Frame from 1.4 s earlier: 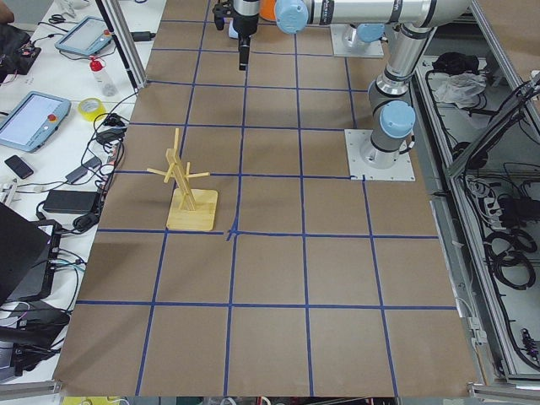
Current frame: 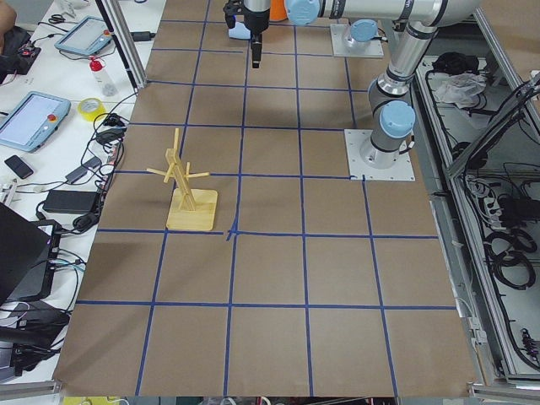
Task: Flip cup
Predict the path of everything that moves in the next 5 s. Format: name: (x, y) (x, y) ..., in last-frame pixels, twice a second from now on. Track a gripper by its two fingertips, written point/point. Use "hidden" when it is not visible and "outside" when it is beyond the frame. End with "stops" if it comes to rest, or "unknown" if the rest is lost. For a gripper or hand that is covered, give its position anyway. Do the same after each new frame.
robot's left gripper: (256, 68)/(255, 51) (261, 68)/(259, 51) (261, 71)/(260, 54) (261, 73)/(259, 56) (260, 74)/(259, 57) (260, 75)/(258, 58) (259, 77)/(257, 60) (259, 79)/(256, 62) stops
robot's right gripper: outside (228, 14)/(235, 4) (229, 24)/(236, 14) (231, 30)/(237, 19) (230, 34)/(236, 24) (233, 37)/(238, 26) (233, 38)/(237, 28) (232, 38)/(236, 28) (232, 38)/(235, 29) stops

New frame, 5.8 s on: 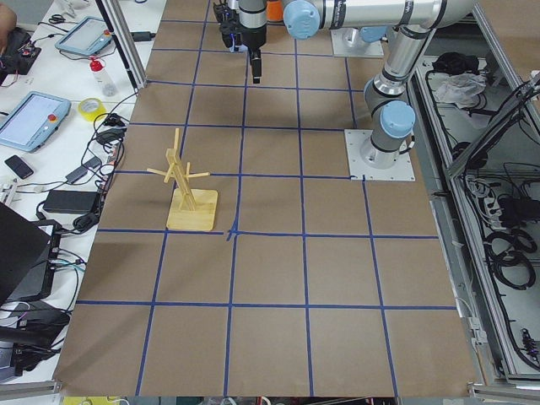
light blue cup: (239, 40) (240, 53) (241, 64) (242, 75) (243, 80) (244, 85) (244, 89) stops
robot's left gripper: (256, 84)/(253, 66) (254, 86)/(251, 69) (253, 87)/(250, 69) (252, 87)/(249, 69) (252, 94)/(248, 76) stops
robot's right gripper: (234, 50)/(233, 47) (241, 63)/(238, 60) (246, 72)/(241, 70) (246, 83)/(241, 82) (247, 92)/(241, 92) (248, 95)/(242, 94) (250, 97)/(243, 97) (250, 98)/(242, 97) (254, 93)/(235, 92) (250, 79)/(230, 76) (242, 55)/(224, 47)

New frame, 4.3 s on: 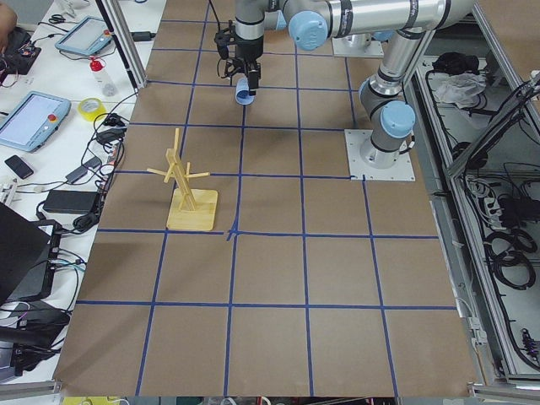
light blue cup: (245, 92) (245, 92) (245, 92) (245, 92) (245, 92) (245, 92) (245, 92) (242, 91) (239, 90) (234, 91) (221, 99)
robot's left gripper: (252, 95)/(248, 77) (252, 96)/(248, 77) (248, 93)/(245, 74) (242, 91)/(241, 71) (240, 96)/(240, 77) (240, 98)/(241, 78) (241, 100)/(241, 80) (244, 99)/(243, 80) (240, 91)/(239, 83) (233, 87)/(233, 85) (222, 87)/(222, 86)
robot's right gripper: (252, 87)/(232, 85) (246, 67)/(227, 62) (243, 37)/(226, 28) (249, 9)/outside outside outside outside outside stops

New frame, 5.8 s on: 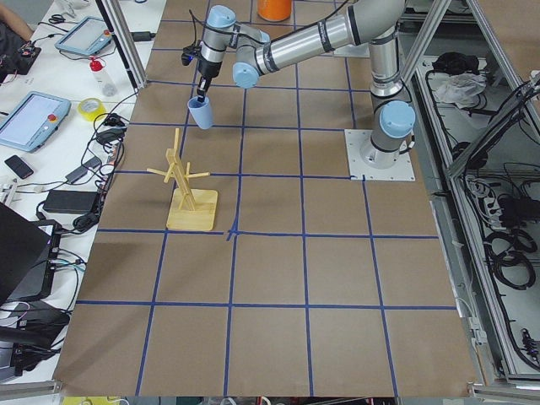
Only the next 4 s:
light blue cup: (201, 112) (202, 120) (203, 128) (204, 134) stops
robot's left gripper: (200, 101)/(201, 100) (203, 116)/(203, 115) (203, 121)/(203, 120) (203, 123)/(203, 122) (203, 123)/(207, 113) (212, 105)/(216, 91) (234, 84)/(235, 69) (245, 77)/(244, 61) (253, 77)/(252, 61)

